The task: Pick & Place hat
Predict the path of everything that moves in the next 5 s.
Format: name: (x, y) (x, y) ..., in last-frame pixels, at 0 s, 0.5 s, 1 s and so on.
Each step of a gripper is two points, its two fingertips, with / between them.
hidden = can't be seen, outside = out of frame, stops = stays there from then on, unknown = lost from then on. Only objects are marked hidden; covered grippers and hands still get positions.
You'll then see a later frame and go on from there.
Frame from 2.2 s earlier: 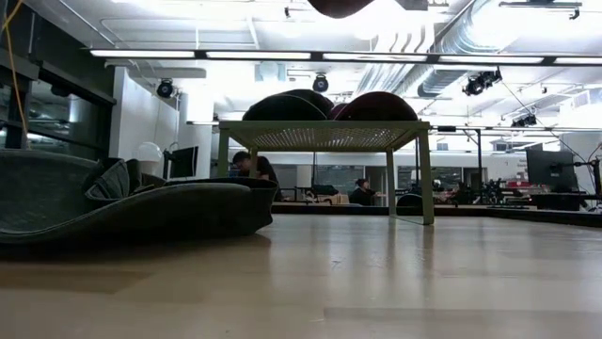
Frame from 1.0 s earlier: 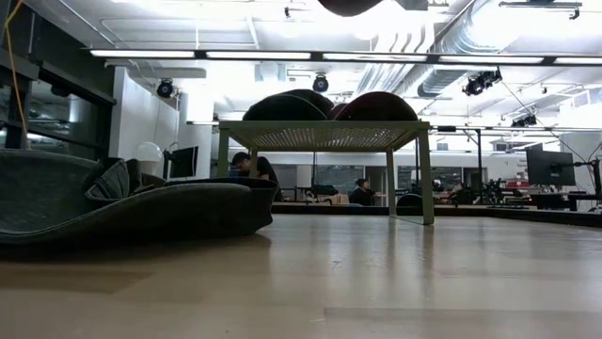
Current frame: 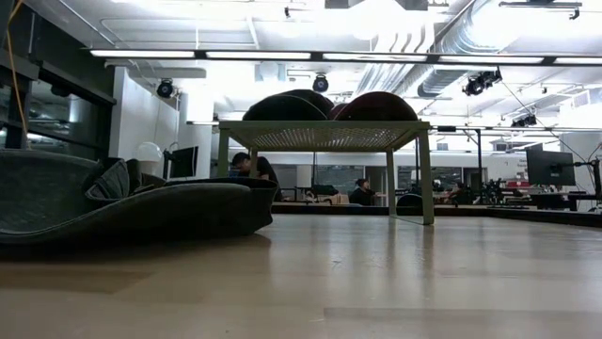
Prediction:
maroon baseball cap: hidden (362, 3) (356, 3) hidden hidden (330, 9) (286, 13) (280, 16) (288, 17) stops

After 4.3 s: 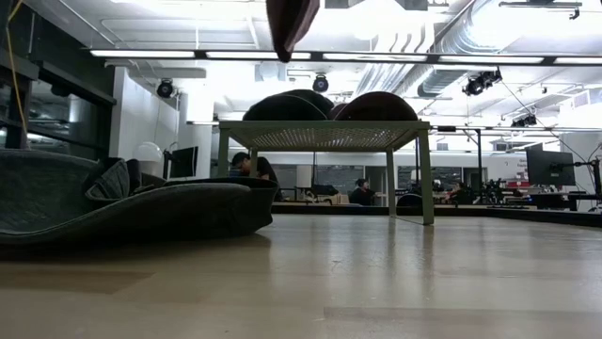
maroon baseball cap: (292, 17) (292, 17) (293, 17) (322, 15) (358, 13) (394, 11) (409, 8) (412, 8) (387, 17) (381, 22) (377, 28)

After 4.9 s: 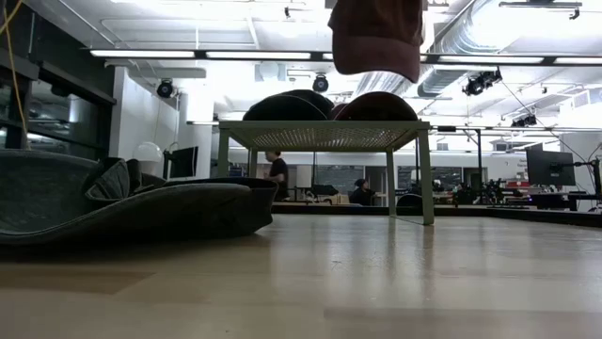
maroon baseball cap: (377, 26) (376, 33) (375, 40) (373, 48) (370, 58) (363, 75) (361, 82) stops
robot's left gripper: outside outside outside outside outside outside outside outside (253, 9)/outside (193, 76)/(211, 68) (113, 129)/(149, 129)
robot's right gripper: outside outside (374, 2)/(375, 5) (379, 11)/(379, 14) (371, 28)/(372, 31) (366, 54)/(367, 56) (365, 83)/(368, 86) (369, 61)/(376, 68) (401, 16)/(407, 28) outside/(441, 14) outside/(444, 14)

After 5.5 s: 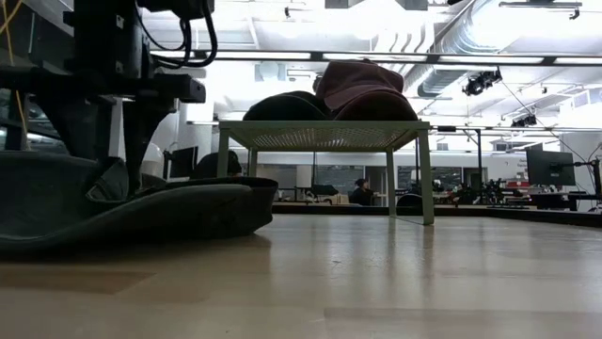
dark grey baseball cap: (124, 204) (128, 208) (136, 200) (173, 77) hidden hidden hidden hidden hidden (433, 5) (413, 7)
robot's left gripper: (86, 162)/(131, 165) (108, 165)/(138, 165) (134, 163)/(136, 163) (244, 9)/(244, 8) outside outside outside outside outside outside outside
robot's right gripper: outside/(443, 13) outside/(443, 13) outside/(443, 13) outside/(444, 13) outside outside outside outside outside outside outside

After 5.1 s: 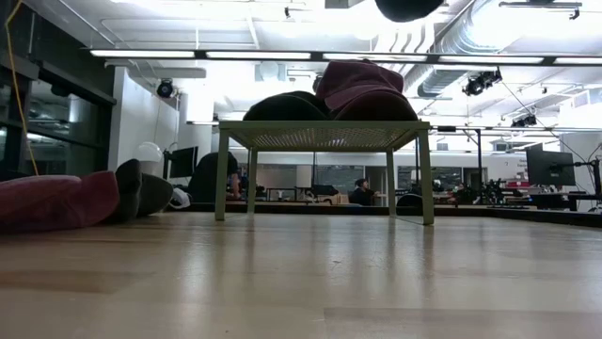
dark grey baseball cap: (408, 8) (371, 14) (350, 16) (347, 16) (353, 14) hidden hidden hidden hidden hidden hidden

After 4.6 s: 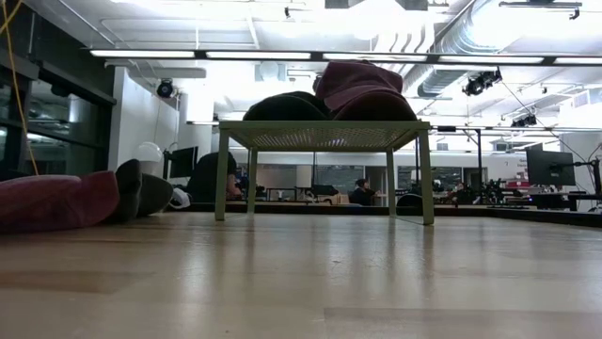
dark grey baseball cap: hidden hidden hidden hidden hidden hidden hidden hidden hidden (378, 2) (424, 7)

